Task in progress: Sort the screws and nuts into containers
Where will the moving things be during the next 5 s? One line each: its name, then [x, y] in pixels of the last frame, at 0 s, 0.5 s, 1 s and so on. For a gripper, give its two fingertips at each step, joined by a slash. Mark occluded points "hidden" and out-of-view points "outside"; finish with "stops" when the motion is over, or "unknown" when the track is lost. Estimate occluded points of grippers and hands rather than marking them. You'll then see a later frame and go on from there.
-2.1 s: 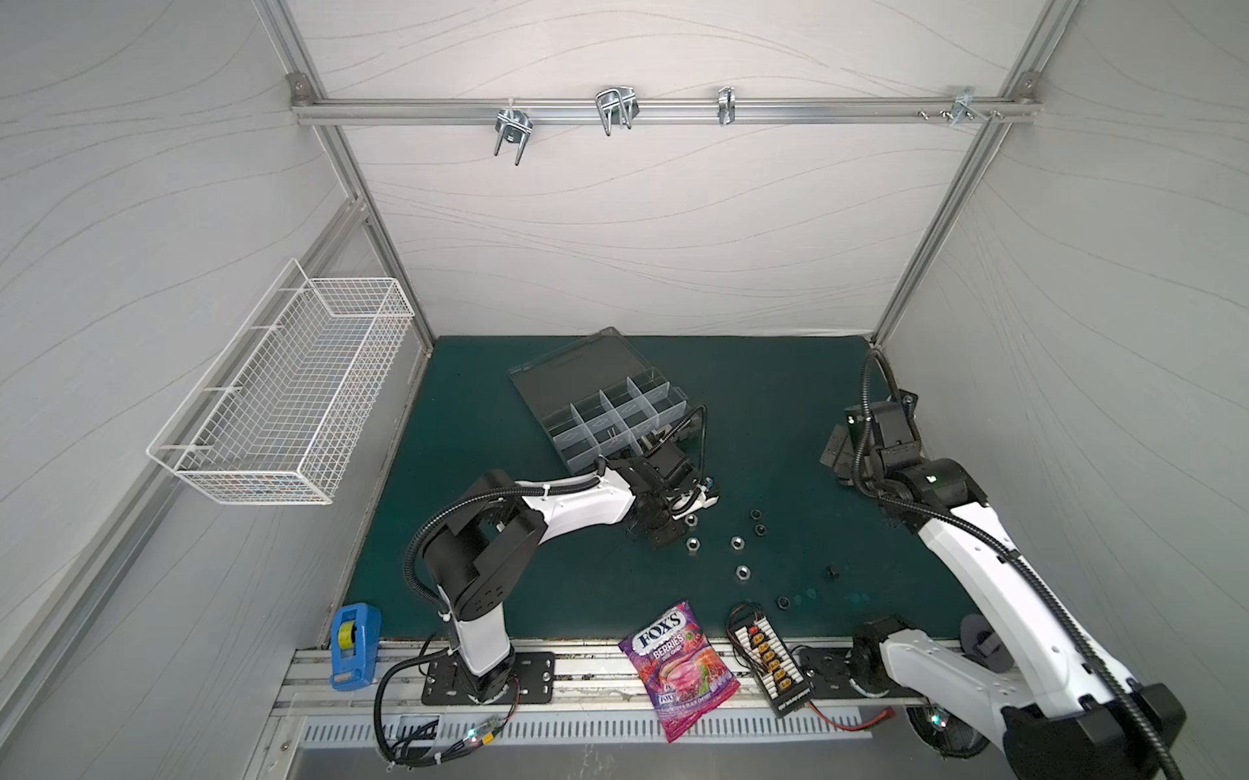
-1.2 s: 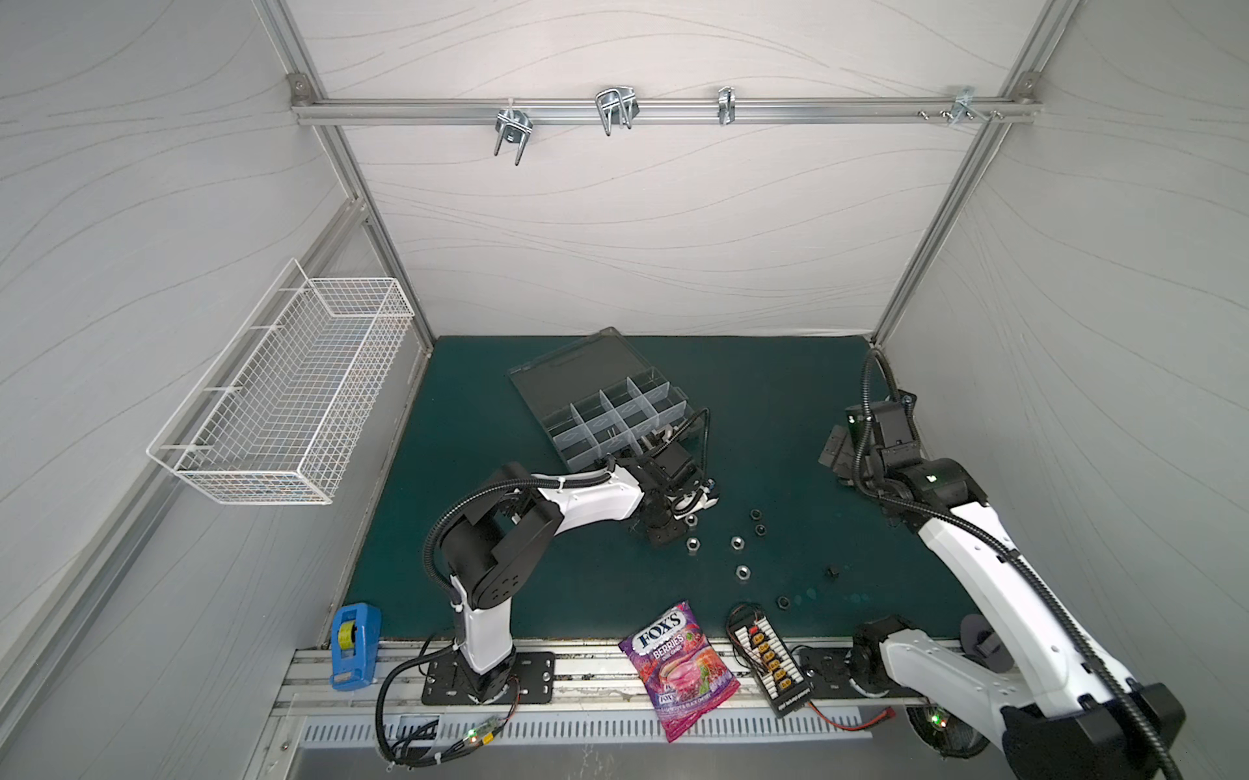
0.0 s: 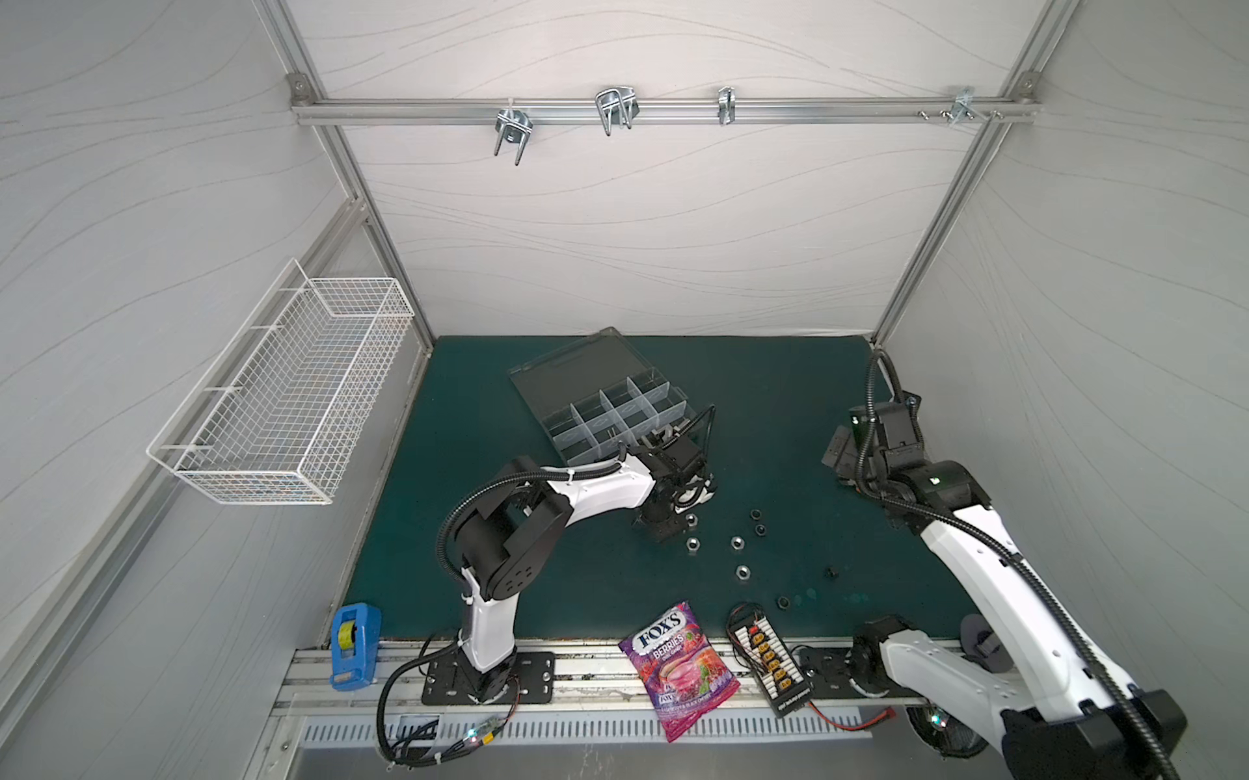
silver metal fastener: [695, 499] hidden hidden hidden hidden hidden [607, 431] stops
left gripper: [679, 505]/[685, 509] [628, 447]/[634, 450] [601, 426]/[609, 428] [601, 429]/[609, 431] [600, 432]/[613, 434] [614, 453]/[628, 458] [655, 502]/[668, 511] [671, 518]/[683, 527] [675, 519]/[686, 528] [675, 518]/[686, 526] [672, 514]/[680, 519]

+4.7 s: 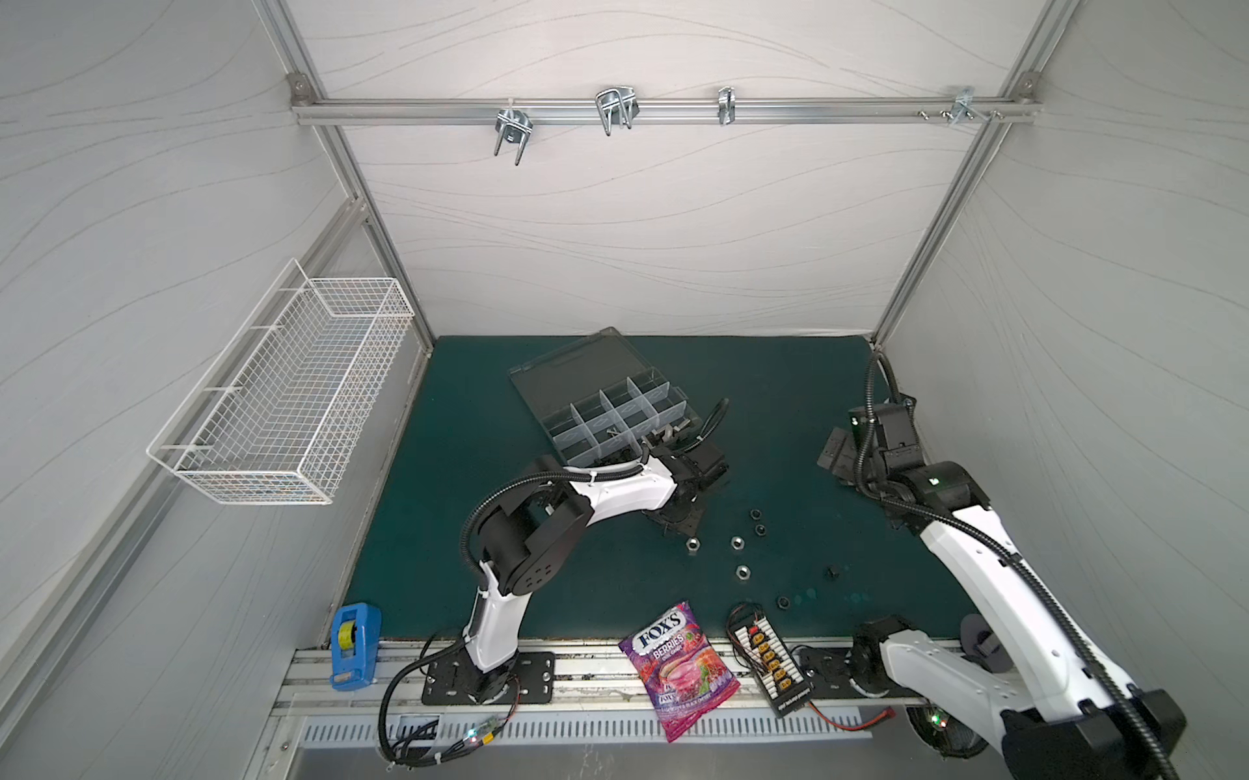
left gripper: [675, 517]/[685, 525] [669, 511]/[675, 515] [664, 508]/[670, 512] [657, 492]/[663, 496] [650, 474]/[655, 478] [615, 438]/[623, 441] [602, 429]/[610, 431] [603, 431]/[611, 433] [602, 433]/[613, 435] [602, 435]/[616, 438] [626, 461]/[641, 468]

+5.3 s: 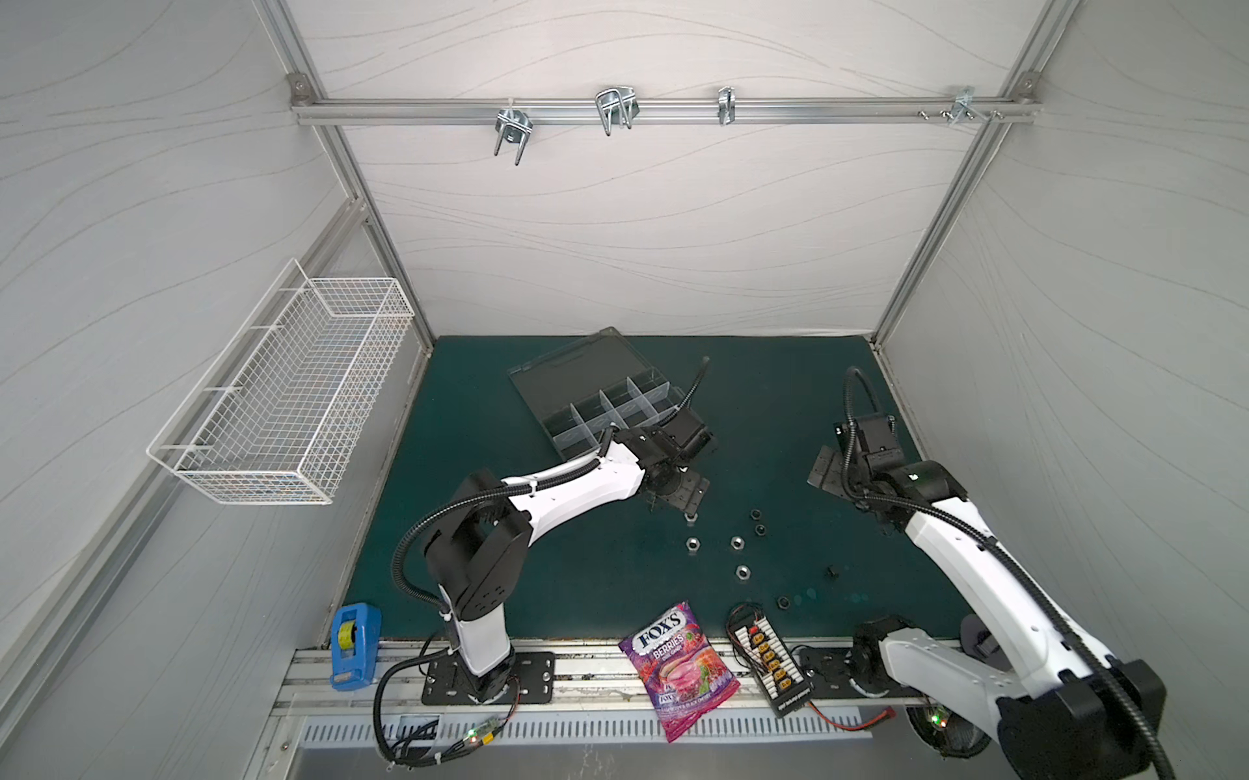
left gripper: [662, 495]/[677, 507] [676, 508]/[692, 522] [681, 512]/[696, 525] [683, 513]/[697, 524] [685, 513]/[697, 523] [678, 508]/[690, 517] [646, 484]/[659, 491] [614, 460]/[627, 465] [582, 446]/[596, 448] [569, 445]/[582, 447] [567, 446]/[583, 448]
right gripper: [820, 489]/[829, 476] [818, 519]/[828, 505] [818, 532]/[827, 519] [815, 534]/[825, 521] [813, 534]/[823, 520] stops

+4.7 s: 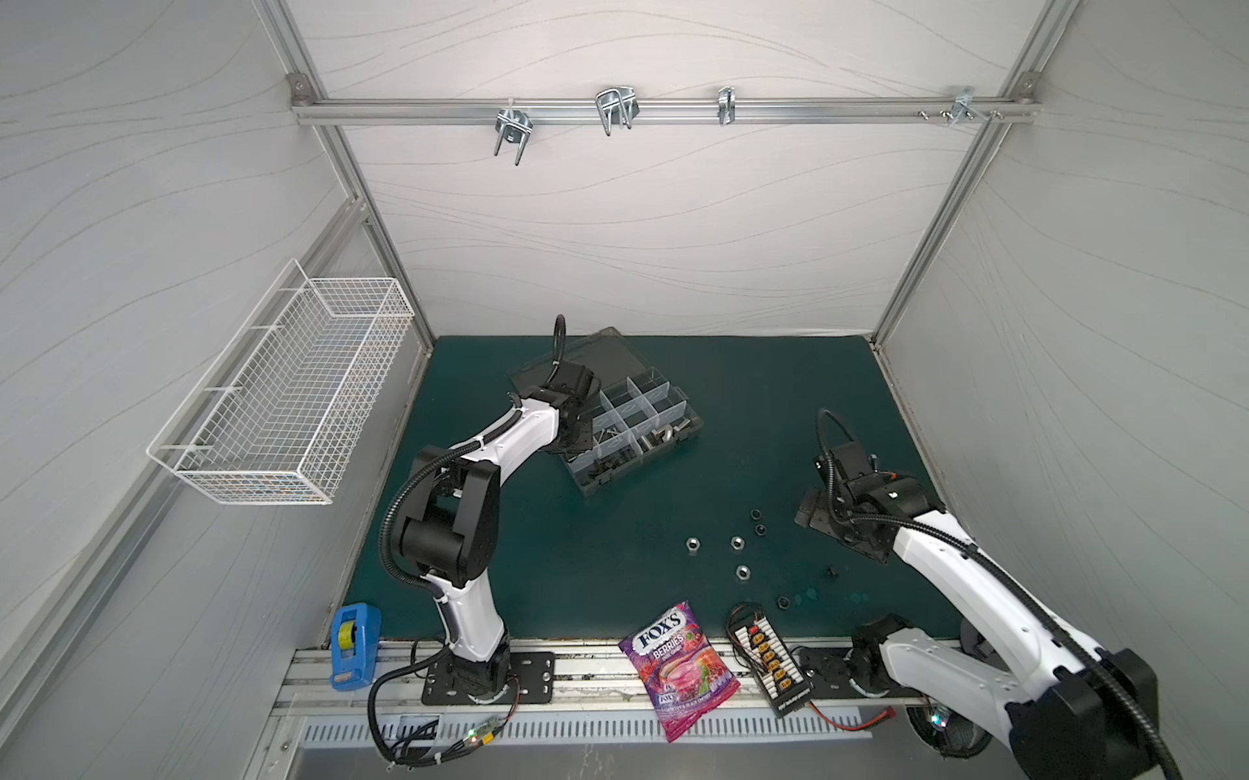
left gripper: [568, 447]/[582, 448] [566, 445]/[584, 447] [603, 478]/[621, 483] [665, 532]/[681, 544] [674, 535]/[689, 546] [682, 537]/[697, 549] [686, 539]/[700, 550] [672, 526]/[685, 534] [618, 474]/[632, 479] [575, 444]/[589, 446] [572, 443]/[586, 445]

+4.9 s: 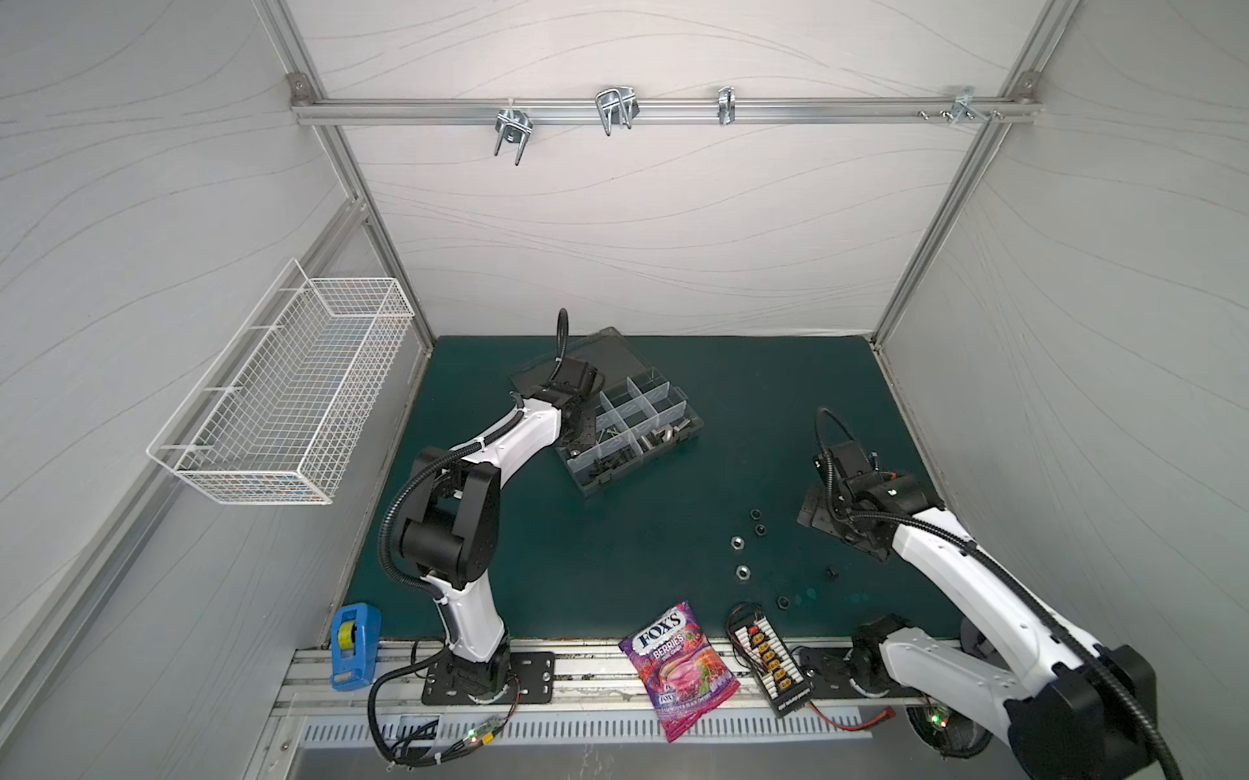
left gripper: [572, 443]/[586, 445] [573, 444]/[589, 446] [585, 448]/[603, 451] [637, 476]/[654, 484] [703, 525]/[718, 537] [727, 536]/[740, 550] [730, 536]/[743, 550] [732, 536]/[742, 548] [730, 535]/[740, 547] [705, 517]/[715, 528] [640, 472]/[652, 479]

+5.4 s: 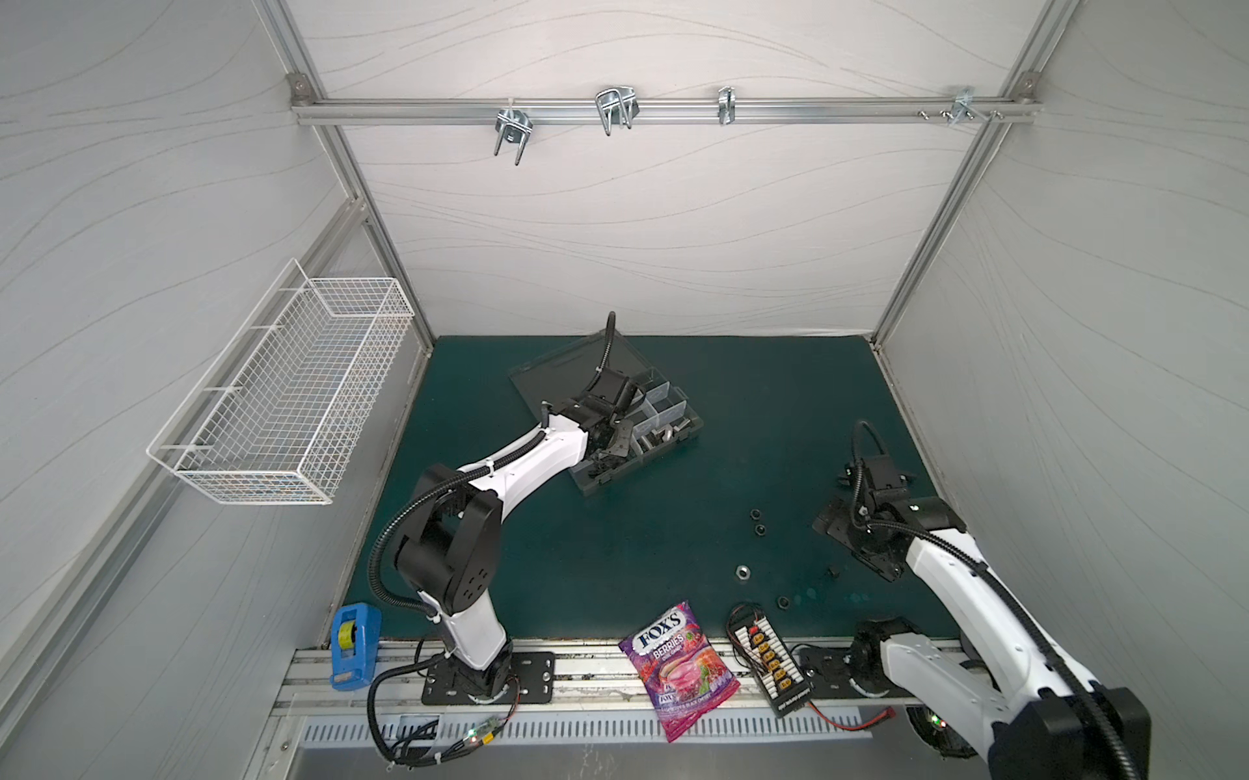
left gripper: [599, 448]/[613, 452] [578, 444]/[592, 446] [572, 445]/[586, 447] [574, 447]/[588, 449] [572, 448]/[591, 450] [570, 443]/[590, 445] [593, 458]/[612, 464] [657, 512]/[672, 524] [700, 547]/[714, 562] [721, 558]/[735, 574] [733, 564]/[747, 580]

